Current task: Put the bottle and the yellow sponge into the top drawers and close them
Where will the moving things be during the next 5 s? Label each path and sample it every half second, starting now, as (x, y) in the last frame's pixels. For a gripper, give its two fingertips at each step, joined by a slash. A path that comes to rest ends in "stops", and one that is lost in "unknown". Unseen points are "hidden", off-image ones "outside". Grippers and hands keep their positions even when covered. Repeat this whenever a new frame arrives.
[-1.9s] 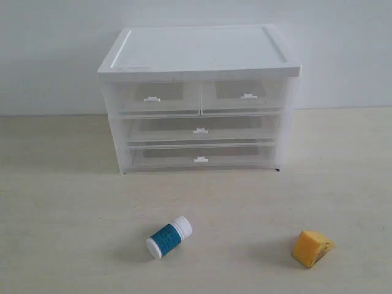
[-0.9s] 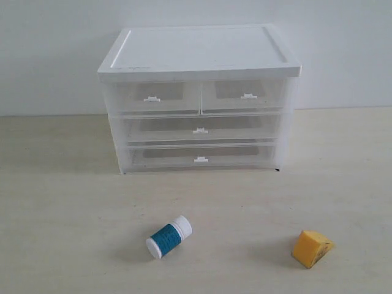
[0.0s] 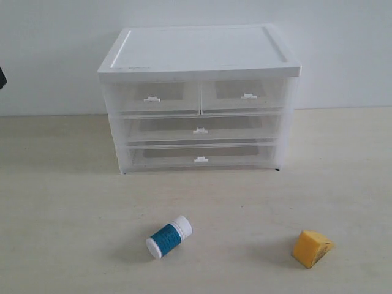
robot's left gripper: outside (20, 74)/(21, 72) (21, 57)/(22, 55) (54, 79)/(55, 77) (89, 71)/(90, 70) (119, 93)/(120, 92) (119, 97)/(127, 85) (120, 99)/(128, 87) (125, 104)/(133, 92) (127, 100)/(135, 89) (127, 100)/(135, 89)
robot's right gripper: outside outside outside (359, 33)/(359, 33) (251, 111)/(251, 111) (249, 81)/(250, 98) (250, 86)/(252, 103) (248, 87)/(249, 104) (244, 84)/(246, 101) (242, 84)/(244, 101) (240, 98)/(240, 99)

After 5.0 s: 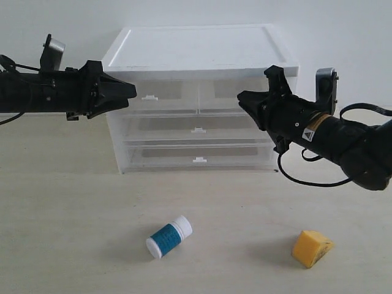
small clear plastic drawer: (242, 96) (245, 107) (248, 116) (248, 118) (249, 120) stops
robot's left gripper: (127, 100)/(135, 89) (127, 100)/(135, 89) (127, 100)/(135, 89) (127, 100)/(135, 89) (127, 102)/(135, 92) (126, 104)/(135, 94) (125, 106)/(134, 96) stops
robot's right gripper: (240, 98)/(240, 99) (242, 119)/(242, 120) (248, 132)/(248, 132) (236, 116)/(241, 138) (215, 158)/(225, 173) (255, 202)/(276, 208) (295, 225)/(323, 226) (307, 226)/(340, 236) (297, 231)/(323, 258) (292, 222)/(315, 251) (300, 222)/(323, 251)

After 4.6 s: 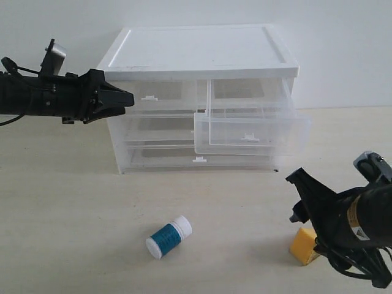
yellow sponge wedge: (309, 246) (308, 245) (307, 244) (307, 243) (307, 244) (307, 246) (307, 231) (289, 177) (256, 107) (247, 87) (251, 124)
robot's right gripper: (293, 218)/(316, 246) (296, 224)/(319, 252) (300, 222)/(324, 249) (296, 219)/(321, 245) (294, 232)/(319, 256) (288, 234)/(318, 247) (298, 241)/(319, 239) (266, 200)/(287, 197) (235, 74)/(259, 70) (230, 76)/(251, 73) (232, 72)/(270, 70)

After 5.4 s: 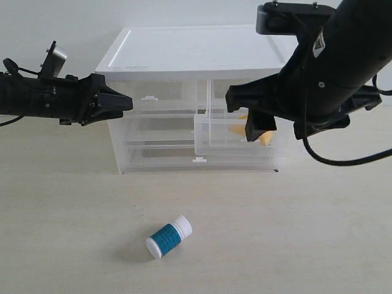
yellow sponge wedge: (252, 127) hidden (254, 126) (256, 108) (250, 99) (250, 95) (250, 92) (250, 92) hidden hidden hidden
small clear plastic drawer: (249, 121) (250, 121) (253, 118) (251, 105) (245, 101) (244, 98) stops
robot's left gripper: (123, 111)/(133, 102) (123, 111)/(133, 103) (123, 111)/(133, 103) (123, 112)/(133, 103) (123, 112)/(133, 104) (123, 112)/(133, 104) (123, 112)/(133, 104) (124, 111)/(134, 103) (139, 102)/(144, 89) (144, 107)/(148, 93) (151, 104)/(154, 90)
robot's right gripper: (247, 133)/(291, 132) (223, 139)/(260, 137) (246, 133)/(282, 138) (240, 68)/(276, 72) (249, 91)/(286, 92) (217, 95)/(249, 95) (222, 85)/(253, 84) (234, 98)/(266, 95) (235, 101)/(267, 97) (235, 101)/(267, 96) (234, 97)/(266, 92)

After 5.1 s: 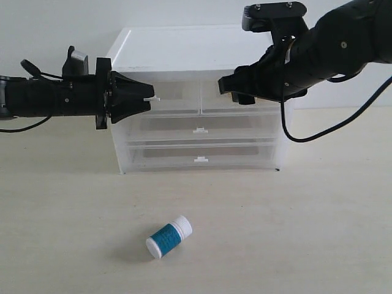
small clear plastic drawer: (156, 98) (156, 98) (156, 98) (155, 99) (154, 103) (152, 107) (150, 114) (148, 120) (147, 127) (146, 131) (151, 129)
robot's left gripper: (153, 104)/(156, 90) (153, 104)/(156, 90) (153, 104)/(156, 90) (153, 103)/(155, 98) (154, 105)/(155, 103) (149, 119)/(149, 118) (143, 136)/(143, 135) (141, 145)/(142, 143) (139, 150)/(145, 139) (129, 209)/(142, 204) (144, 224)/(164, 235)
robot's right gripper: (234, 96)/(266, 92) (230, 105)/(261, 100) (228, 94)/(259, 89) (227, 93)/(258, 89) (228, 92)/(258, 88) (226, 96)/(256, 92) stops

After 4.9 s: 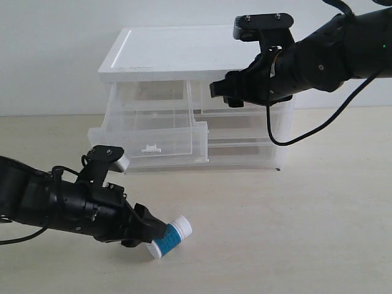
white bottle with teal label: (169, 237) (169, 237) (169, 237) (169, 237) (169, 237) (174, 244) (163, 135) (137, 70) (156, 106) (164, 121) (164, 121)
robot's left gripper: (145, 223)/(165, 232) (144, 225)/(164, 235) (143, 235)/(163, 245) (156, 223)/(176, 236) (155, 231)/(176, 245) (164, 246)/(181, 255) (150, 130)/(170, 140) (130, 76)/(150, 81) (142, 95)/(166, 100) (142, 85)/(169, 90) (119, 176)/(145, 181)
robot's right gripper: (226, 97)/(257, 93) (226, 97)/(256, 93) (226, 98)/(256, 94) (226, 98)/(257, 94) (227, 100)/(257, 96) (227, 104)/(257, 99) (227, 104)/(257, 99) (228, 107)/(258, 101) stops

